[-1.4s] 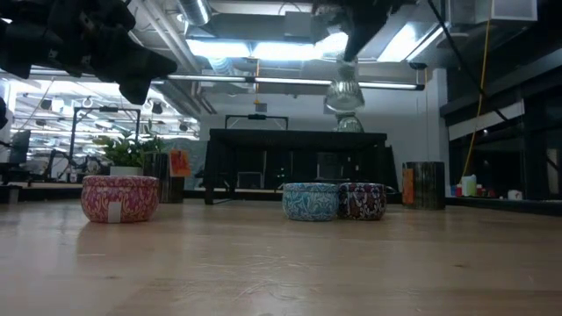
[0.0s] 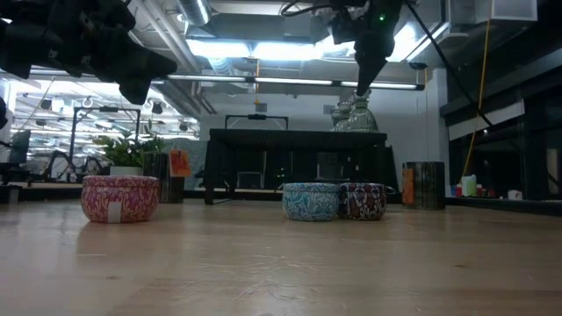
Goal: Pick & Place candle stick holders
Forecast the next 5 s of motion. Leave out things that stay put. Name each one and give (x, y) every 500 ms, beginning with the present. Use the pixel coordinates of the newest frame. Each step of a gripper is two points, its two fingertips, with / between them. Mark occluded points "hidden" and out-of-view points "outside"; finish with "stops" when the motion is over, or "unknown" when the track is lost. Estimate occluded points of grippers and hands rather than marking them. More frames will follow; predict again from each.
robot's left gripper: (176, 66)/(176, 66) (176, 66)/(176, 66) (176, 66)/(176, 66) (176, 66)/(176, 66) (176, 66)/(176, 66) (176, 66)/(176, 66) (176, 66)/(176, 66) (176, 66)/(176, 66) (180, 78)/(178, 73) (178, 94)/(177, 82) (164, 88)/(167, 82)
robot's right gripper: (362, 97)/(362, 97) (359, 95)/(359, 96) (370, 71)/(370, 74) (370, 43)/(370, 48) (372, 33)/(370, 41) (391, 26)/(385, 38) (401, 27)/(390, 37) (421, 52)/(408, 62) (430, 66)/(416, 75) (430, 84)/(418, 92) (444, 79)/(428, 87)

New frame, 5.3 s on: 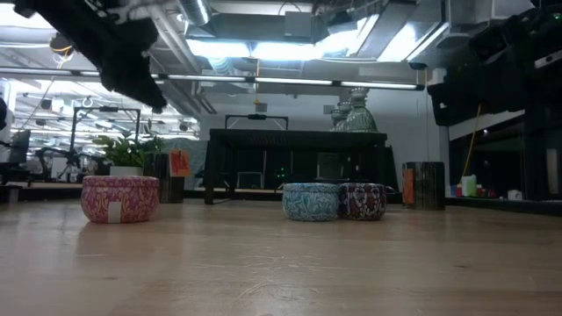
dark candle jar with orange tag: (163, 178) (168, 178) (172, 178) (165, 177) (150, 176) (149, 175) (169, 176) (209, 177) (259, 178) (275, 179) (275, 179)
robot's left gripper: (163, 110)/(167, 108) (162, 141)/(162, 145) (163, 163)/(162, 168) (160, 167)/(160, 167) (148, 153)/(148, 153) (148, 149)/(148, 149) (163, 140)/(163, 140) (208, 136)/(208, 136) (256, 150)/(256, 150) (282, 129)/(279, 128) (217, 125)/(206, 117)
robot's right gripper: (445, 86)/(429, 95) (450, 109)/(434, 117) (448, 110)/(433, 117) (448, 110)/(432, 118) (448, 110)/(432, 117) (448, 110)/(432, 118) (448, 110)/(432, 118) (448, 110)/(432, 117) (448, 111)/(433, 119) (449, 114)/(434, 122) (450, 117)/(435, 124)

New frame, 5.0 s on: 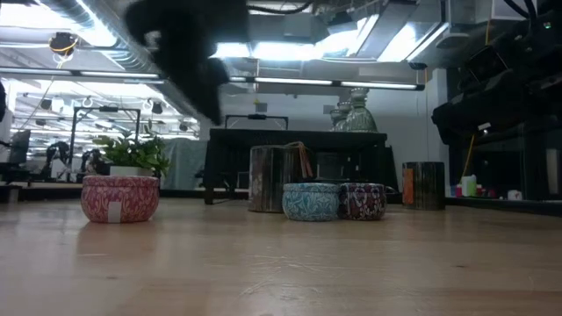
pink patterned candle tin: (120, 199) (120, 199) (120, 199) (121, 192) (116, 195) (111, 199) (111, 199) (116, 183) (134, 144) (173, 101) (219, 75)
robot's left gripper: (217, 125)/(206, 117) (141, 153)/(115, 149) (142, 167)/(118, 163) (142, 179)/(117, 176) (135, 193)/(110, 194) (128, 198)/(98, 201) (126, 208)/(98, 214) (131, 196)/(104, 200) (144, 149)/(132, 145) (169, 123)/(169, 113) (232, 81)/(235, 69)

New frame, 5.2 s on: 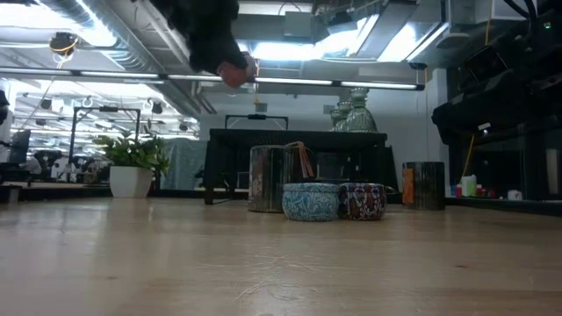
pink patterned candle tin: (236, 69) (248, 85) (254, 107) (243, 126) (245, 132) stops
robot's left gripper: (241, 82)/(246, 69) (252, 97)/(261, 91) (252, 119)/(263, 115) (241, 134)/(252, 131) (244, 140)/(254, 138) (244, 132)/(255, 129) (252, 103)/(263, 99) (271, 82)/(281, 77) (294, 90)/(304, 88) (295, 91)/(309, 80) (290, 94)/(303, 82)

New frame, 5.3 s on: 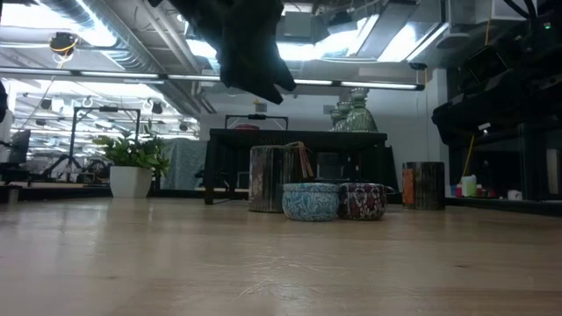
dark candle jar with orange tag: (275, 179) (277, 179) (279, 179) (281, 179) (283, 179) (287, 180) stops
blue patterned candle tin: (310, 202) (310, 202) (310, 202) (310, 202) (310, 202) (310, 202) (310, 202) (310, 202) (300, 183) (280, 119) (263, 79)
robot's left gripper: (282, 101)/(293, 89) (290, 145)/(299, 143) (310, 155)/(313, 152) (322, 173)/(330, 172) (319, 176)/(331, 170) (302, 193)/(314, 196) (304, 213)/(317, 223) (310, 211)/(322, 219) (299, 206)/(306, 212) (287, 137)/(289, 135) (260, 66)/(263, 58)

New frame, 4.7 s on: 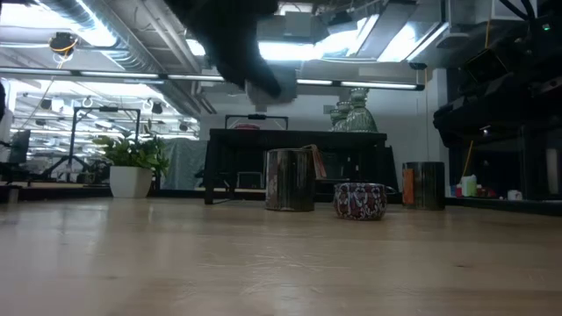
blue patterned candle tin: (270, 85) (257, 75) (246, 74) (239, 95) (242, 114) (243, 126) stops
robot's left gripper: (278, 102)/(278, 95) (255, 64)/(259, 57) (247, 86)/(256, 85) (236, 106)/(250, 105) (240, 130)/(255, 131) (241, 133)/(257, 134) (238, 135)/(254, 135) (244, 139)/(260, 138) (240, 132)/(256, 132) stops

